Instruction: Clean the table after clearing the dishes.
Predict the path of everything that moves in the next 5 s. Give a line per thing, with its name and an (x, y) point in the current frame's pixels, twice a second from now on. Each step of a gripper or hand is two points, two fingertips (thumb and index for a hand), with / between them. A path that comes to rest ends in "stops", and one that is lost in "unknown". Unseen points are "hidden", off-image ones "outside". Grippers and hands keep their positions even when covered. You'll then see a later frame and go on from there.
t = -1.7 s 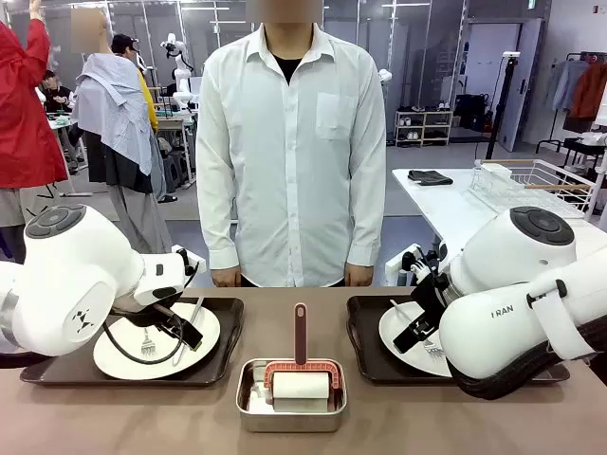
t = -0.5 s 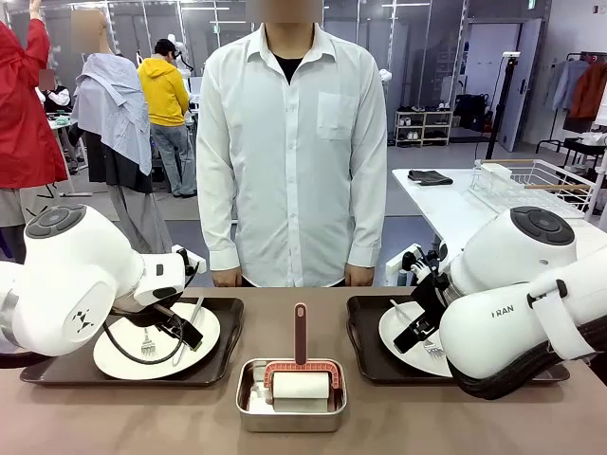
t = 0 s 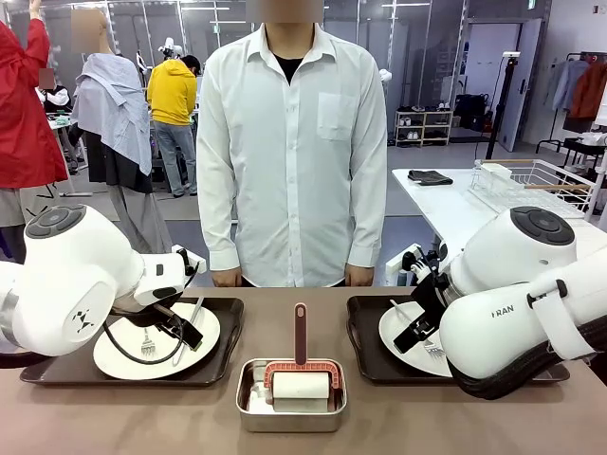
dark brown tray: (138, 342) (138, 342) (138, 342) (138, 342) (138, 342) (138, 342) (138, 342) (138, 342) (148, 335) (233, 293) (356, 243)
white plate: (156, 340) (156, 340) (156, 340) (156, 340) (156, 340) (156, 340) (156, 340) (156, 340) (166, 333) (246, 288) (358, 235)
silver fork: (146, 330) (146, 330) (146, 330) (146, 330) (146, 330) (146, 330) (146, 330) (146, 330) (154, 323) (230, 283) (332, 244)
silver knife: (188, 332) (188, 332) (188, 332) (188, 332) (188, 332) (188, 332) (188, 332) (188, 332) (194, 325) (259, 283) (358, 232)
hand on the left: (239, 285)/(233, 293) (239, 285)/(233, 293) (239, 285)/(233, 293) (240, 285)/(234, 293) (243, 284)/(237, 292) (225, 281)/(218, 289) (186, 276)/(177, 283) (108, 284)/(93, 292) (78, 309)/(64, 317) (166, 280)/(158, 293) (321, 246)/(314, 263)
hand on the right: (347, 283)/(353, 292) (347, 283)/(353, 292) (347, 283)/(353, 292) (348, 283)/(354, 292) (351, 283)/(357, 292) (358, 287)/(364, 295) (351, 285)/(356, 294) (285, 290)/(290, 300) (243, 321)/(252, 332) (301, 271)/(309, 279) (367, 219)/(377, 225)
robot's left gripper: (196, 346)/(166, 326) (201, 326)/(171, 308) (178, 255)/(156, 260) (67, 233)/(53, 261) outside outside outside stops
robot's right gripper: (431, 325)/(400, 348) (433, 294)/(402, 312) (453, 270)/(426, 266) (550, 293)/(530, 264) outside outside outside stops

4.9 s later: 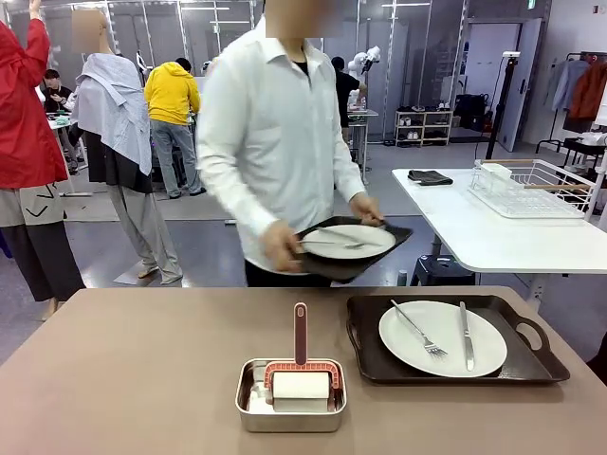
dark brown tray: (345, 248) (400, 222) (436, 204) (443, 201) (450, 201) stops
white plate: (348, 241) (399, 214) (433, 197) (441, 195) (447, 196) stops
silver fork: (332, 244) hidden hidden hidden (446, 197) (448, 193) (451, 171) (455, 149) (455, 137) (455, 130) (454, 138)
silver knife: (348, 237) (397, 210) (427, 193) hidden (441, 193) stops
dark gray cloth: (430, 177) (430, 177) (430, 177) (430, 177) (430, 177) hidden hidden (441, 139) (445, 141) (450, 142) (454, 143)
hand on the left: (302, 249)/(295, 267) (399, 231)/(392, 244) (460, 216)/(453, 226) (465, 209)/(462, 218) (465, 206)/(471, 213) (464, 191)/(471, 192) (462, 171)/(468, 173) (459, 150)/(464, 154) (459, 135)/(463, 140) (458, 126)/(462, 131) (453, 137)/(456, 143)
hand on the right: (367, 219)/(377, 225) outside outside outside outside outside outside (435, 136)/(441, 138) (435, 129)/(442, 133) (437, 124)/(444, 128) (444, 130)/(452, 132)
robot's left gripper: outside outside (168, 241)/(142, 244) (218, 279)/(200, 269) (208, 268)/(189, 259) (218, 278)/(211, 258) (271, 294)/(278, 273) (296, 304)/(303, 284) (301, 316)/(303, 301) (302, 330)/(302, 318) (301, 344)/(301, 340)

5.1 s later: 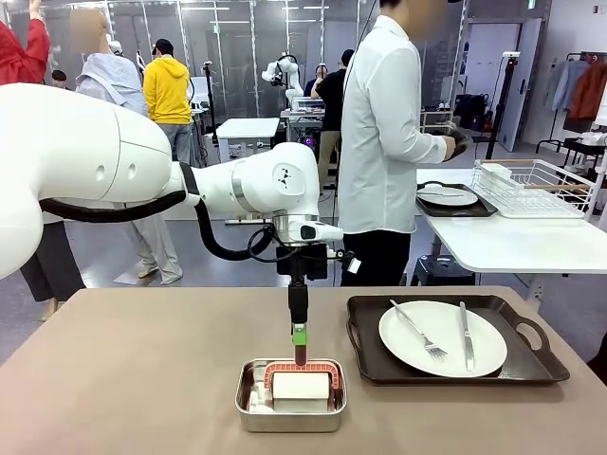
pink lint roller: (301, 366) (301, 366) (291, 344) (252, 289) (176, 300) (171, 312) (181, 320) (204, 324) (214, 331) (209, 338) (186, 339)
silver fork: (453, 139) (460, 139) (477, 150) (501, 173) hidden hidden hidden hidden hidden hidden hidden
silver knife: (441, 193) (441, 193) (441, 193) (441, 193) (441, 193) hidden hidden hidden (456, 145) (453, 144) (455, 157)
dark gray cloth: (455, 143) hidden hidden (422, 147) hidden hidden (451, 159) (454, 155) (455, 158) (456, 156) (449, 147)
hand on the left: (452, 139)/(455, 145) (457, 138)/(460, 143) (474, 147)/(478, 151) (503, 168)/(508, 170) (451, 188)/(457, 191) (442, 178)/(448, 181) (448, 159)/(452, 164) (447, 149)/(450, 154) (452, 145)/(456, 151) (447, 149)/(450, 155) (450, 162)/(453, 168)
hand on the right: (446, 131)/(453, 133) outside outside outside outside outside outside outside outside (454, 142)/(450, 146) (440, 145)/(441, 144)
robot's left gripper: (301, 344)/(301, 342) (302, 344)/(302, 343) (302, 333)/(301, 331) (246, 263)/(242, 261) (146, 275)/(138, 277) (158, 290)/(150, 293) (161, 294)/(152, 297) (195, 302)/(188, 306) (200, 311)/(193, 316) (196, 319)/(191, 325) (174, 321)/(169, 327)

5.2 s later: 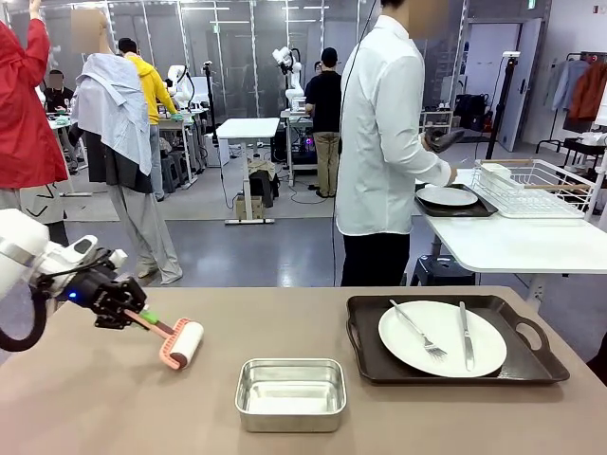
pink lint roller: (173, 339) (124, 336) (76, 332) (27, 328) (25, 323) (23, 318) (72, 292) (156, 268) (236, 295) (252, 327) (263, 336)
white plate: (447, 196) (447, 196) (447, 196) (447, 196) (446, 194) (445, 192) (451, 185) (460, 177) (464, 173) (467, 173) (467, 169)
dark gray cloth: (444, 141) (439, 144) (434, 148) (429, 151) (435, 155) (443, 154) (448, 162) (451, 170) (460, 164) (460, 155) (465, 155)
hand on the left: (453, 170)/(456, 175) (456, 178)/(458, 185) (458, 187)/(459, 195) (460, 195)/(461, 205) (459, 192)/(457, 202) (456, 190)/(456, 198) (455, 182)/(456, 189) (455, 172)/(456, 181) (460, 167)/(461, 177) stops
hand on the right: (431, 147)/(435, 143) outside outside outside outside (440, 141)/(437, 137) outside outside (454, 159)/(456, 160) (453, 149)/(447, 151) (458, 152)/(453, 151)
robot's left gripper: (155, 322)/(151, 328) (102, 319)/(97, 324) (51, 314)/(44, 318) (14, 306)/(5, 308) (4, 293)/outside (10, 298)/(0, 301) (30, 287)/(21, 289) (164, 239)/(160, 235) (239, 280)/(240, 272) (247, 304)/(249, 295) (250, 306)/(251, 298)

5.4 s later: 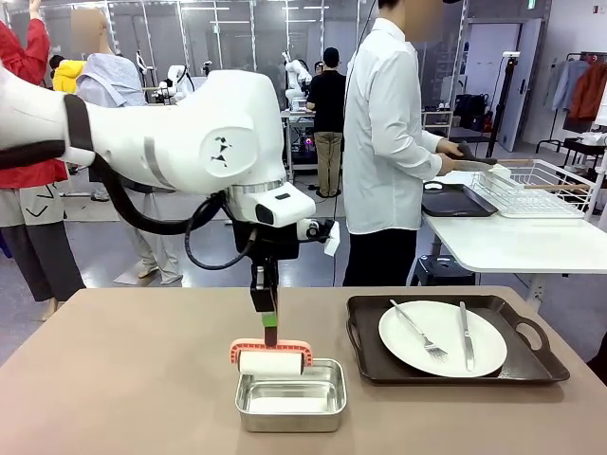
pink lint roller: (271, 343) (284, 357) (285, 364) stops
white plate: (467, 166) (473, 166) (476, 165) (517, 149) (550, 150) (554, 167) (555, 173) stops
dark gray cloth: (469, 155) (455, 151) (453, 154) (446, 164) hidden hidden hidden (432, 173) (431, 176) stops
hand on the left: (456, 162)/(457, 170) (462, 162)/(462, 170) (466, 162)/(464, 171) (511, 149)/(505, 159) (550, 145)/(548, 157) (566, 151)/(571, 161) (563, 171)/(560, 182) (447, 220)/(441, 230) (427, 222)/(417, 230) (412, 227)/(398, 233) (401, 232)/(387, 238)
hand on the right: (462, 155)/(458, 150) (450, 144)/(445, 147) (447, 146)/(443, 148) outside outside outside outside (420, 168)/(425, 166) (416, 170)/(421, 169) (414, 171)/(419, 172) outside
robot's left gripper: (271, 322)/(273, 314) (289, 340)/(290, 334) (284, 349)/(285, 342) (280, 348)/(281, 327) (281, 346)/(283, 320) (278, 344)/(280, 318) (279, 345)/(281, 319) (278, 316)/(274, 294) (214, 216)/(197, 216) (48, 206)/(22, 220) outside

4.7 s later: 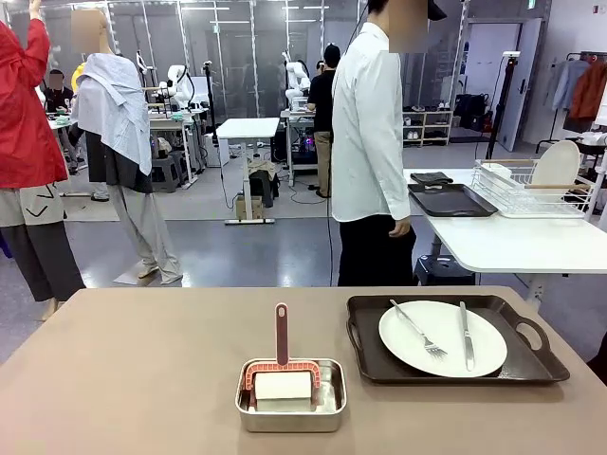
dark brown tray: (453, 339) (453, 339) (453, 339) (453, 339) (453, 339) (453, 339) (437, 326) (389, 287) (358, 242) (376, 216) hidden
white plate: (443, 338) (443, 338) (443, 338) (443, 338) (443, 338) (443, 338) (429, 326) (385, 285) (357, 242) (373, 215) hidden
silver fork: (419, 331) (419, 331) (419, 331) (419, 331) (419, 331) (419, 331) (409, 320) (368, 283) (342, 241) (361, 216) hidden
silver knife: (468, 337) (468, 337) (468, 337) (468, 337) (468, 337) (468, 337) (454, 324) (406, 283) (373, 240) (382, 211) hidden
hand on the left: (408, 230)/(394, 236) (396, 234)/(383, 240) (316, 254)/(307, 262) (243, 249)/(239, 257) (271, 264)/(268, 274) (333, 298)/(328, 314) (344, 309)/(338, 323) (313, 282)/(310, 293) (301, 245)/(297, 253) (343, 226)/(334, 233) outside
hand on the right: outside outside (376, 227)/(375, 233) (359, 249)/(361, 257) (372, 265)/(373, 275) (506, 298)/(521, 312) (512, 300)/(519, 317) (453, 267)/(453, 276) (405, 226)/(401, 232) (392, 191)/(396, 196) outside
robot's right gripper: outside outside outside outside outside outside outside outside (531, 239)/(516, 210) (388, 253)/(362, 249) (356, 280)/(330, 288)

